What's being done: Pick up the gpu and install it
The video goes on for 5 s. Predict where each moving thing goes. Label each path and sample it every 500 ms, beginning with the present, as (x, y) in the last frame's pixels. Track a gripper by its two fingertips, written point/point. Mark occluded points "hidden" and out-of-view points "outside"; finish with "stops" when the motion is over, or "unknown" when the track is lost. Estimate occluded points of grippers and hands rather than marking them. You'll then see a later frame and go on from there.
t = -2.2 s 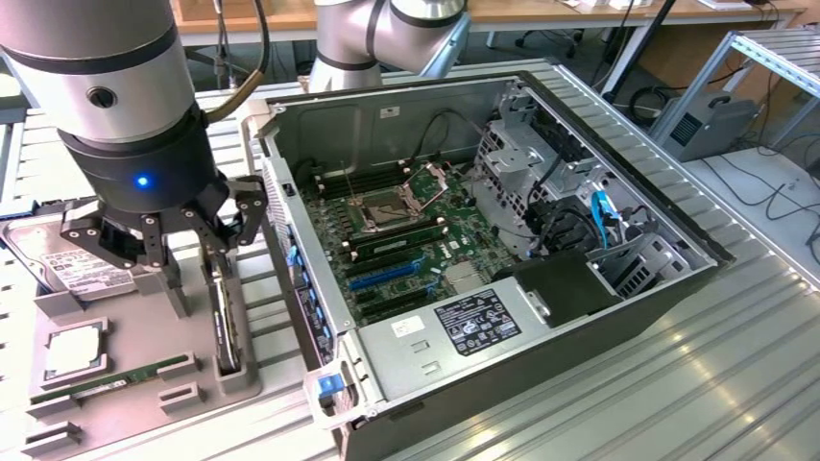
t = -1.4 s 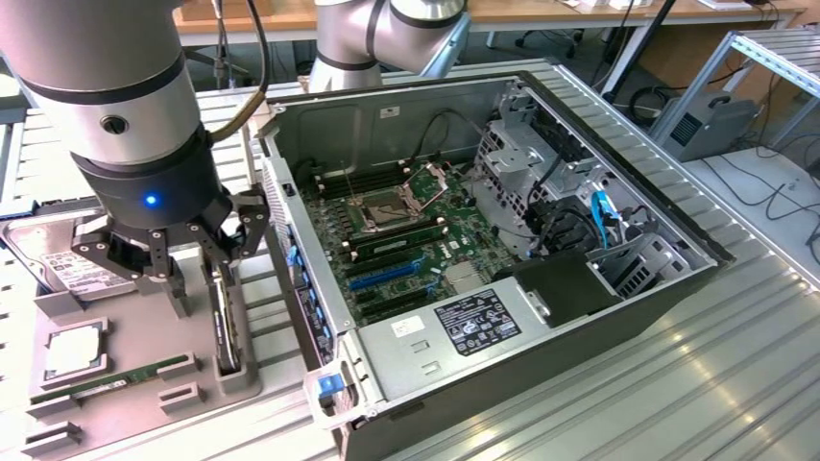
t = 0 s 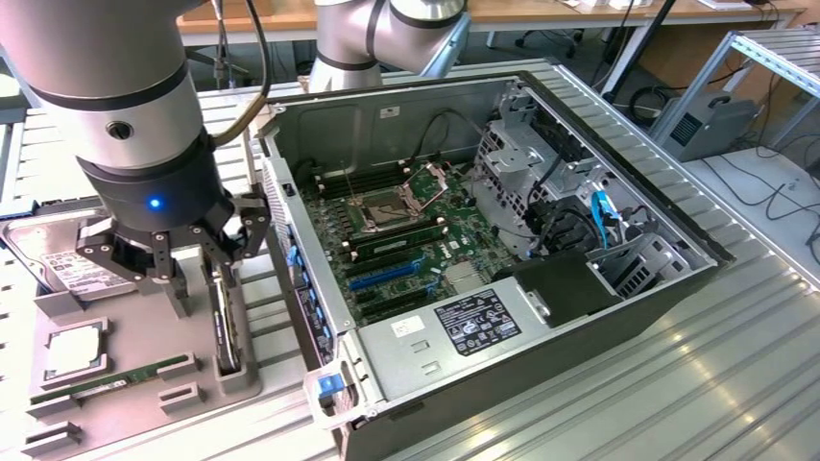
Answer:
gripper: (230, 281)/(186, 291) (230, 282)/(187, 292) (231, 282)/(187, 292) (231, 283)/(187, 293) (231, 283)/(188, 293) (232, 286)/(189, 295) (233, 289)/(190, 299) (234, 293)/(192, 302) stops

